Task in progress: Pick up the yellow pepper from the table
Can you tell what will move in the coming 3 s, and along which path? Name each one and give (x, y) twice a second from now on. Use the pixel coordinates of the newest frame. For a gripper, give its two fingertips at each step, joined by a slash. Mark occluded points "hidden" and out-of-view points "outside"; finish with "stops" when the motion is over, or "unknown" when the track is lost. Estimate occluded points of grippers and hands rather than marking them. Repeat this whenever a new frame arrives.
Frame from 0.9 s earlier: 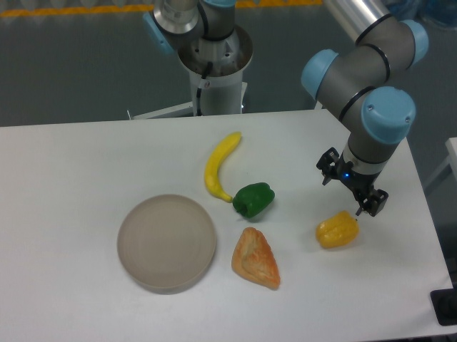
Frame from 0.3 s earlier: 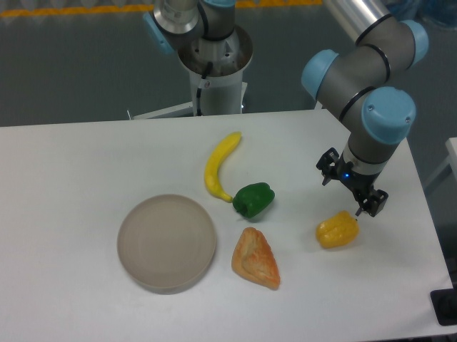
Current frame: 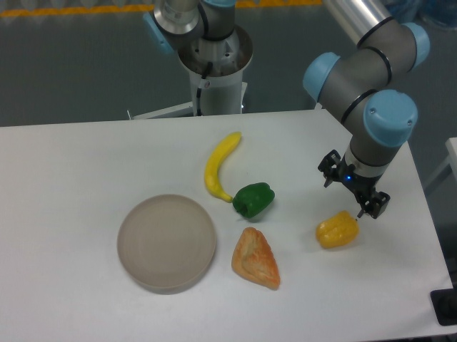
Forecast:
yellow pepper: (337, 230) (337, 230) (336, 230) (335, 231) (338, 223) (353, 204) (362, 197)
black robot gripper: (326, 186)/(359, 217) (328, 202)/(361, 232) (328, 213)/(357, 239) (325, 219)/(348, 240) (328, 216)/(346, 233) (342, 197)/(361, 214) (351, 190)/(370, 208)

